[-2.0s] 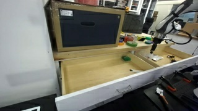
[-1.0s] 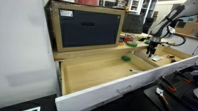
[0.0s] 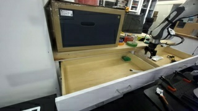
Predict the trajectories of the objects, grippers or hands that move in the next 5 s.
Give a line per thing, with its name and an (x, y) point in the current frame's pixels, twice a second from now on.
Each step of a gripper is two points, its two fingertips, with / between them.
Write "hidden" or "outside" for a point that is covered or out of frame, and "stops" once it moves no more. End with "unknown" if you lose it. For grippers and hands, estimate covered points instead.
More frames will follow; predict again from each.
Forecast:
red tape roll: (148, 57) (151, 59) (153, 60) (154, 61) stops
gripper: (145, 55)/(150, 58) (146, 56)/(151, 61) (148, 60)/(154, 65) (149, 61)/(155, 67) (152, 60)/(157, 66) (154, 51)/(156, 57) (154, 52)/(156, 57) (154, 53)/(156, 57) (152, 54)/(155, 58) (154, 55)/(157, 59) (153, 57)/(156, 61)

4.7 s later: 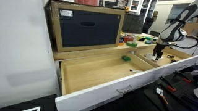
gripper: (154, 56)/(156, 60) (152, 57)/(155, 61) (152, 58)/(154, 61) (152, 59)/(154, 62) (152, 59)/(154, 62) (152, 60)/(153, 61) (153, 59)/(153, 60) (153, 57)/(155, 60) (154, 56)/(157, 60) (154, 57)/(157, 61) (154, 59)/(155, 60)

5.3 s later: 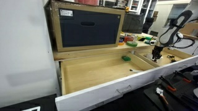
red tape roll: (154, 61) (154, 60) (153, 60) (153, 56) (154, 49) (154, 42) (153, 37) (149, 34) (144, 34) (142, 38) (141, 39)
gripper: (153, 59)/(155, 61) (152, 61)/(155, 63) (153, 62)/(154, 63) (154, 57)/(155, 58) (155, 50)/(155, 52) (154, 42)/(155, 43) (154, 38)/(154, 39) (149, 35)/(149, 36) (144, 35)/(144, 36) (142, 36)/(142, 37) (143, 35)/(143, 38)

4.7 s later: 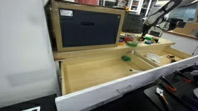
gripper: (142, 36)/(142, 38) (144, 34)/(143, 38) (143, 34)/(143, 38) (142, 37)/(142, 41) (147, 39)/(147, 42) (149, 39)/(149, 42) (150, 40)/(149, 43) (149, 41)/(148, 44) (148, 39)/(147, 42) stops

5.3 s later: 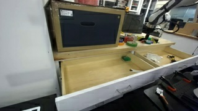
gripper: (146, 40)/(145, 42) (143, 40)/(142, 43) (139, 39)/(137, 41) (147, 36)/(148, 39) (155, 33)/(157, 36) (158, 35)/(163, 39) (156, 40)/(163, 45) (156, 46)/(163, 50) (157, 54)/(164, 58) (157, 57)/(162, 60) (157, 58)/(161, 61)

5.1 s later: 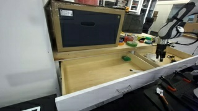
gripper: (157, 58)/(161, 61) (160, 57)/(164, 60) (163, 55)/(167, 58) (164, 58)/(167, 60) (162, 58)/(163, 61) (155, 56)/(155, 59) (151, 53)/(150, 57) (150, 51)/(149, 55) (153, 50)/(154, 55) (153, 51)/(158, 56) (154, 56)/(161, 61)

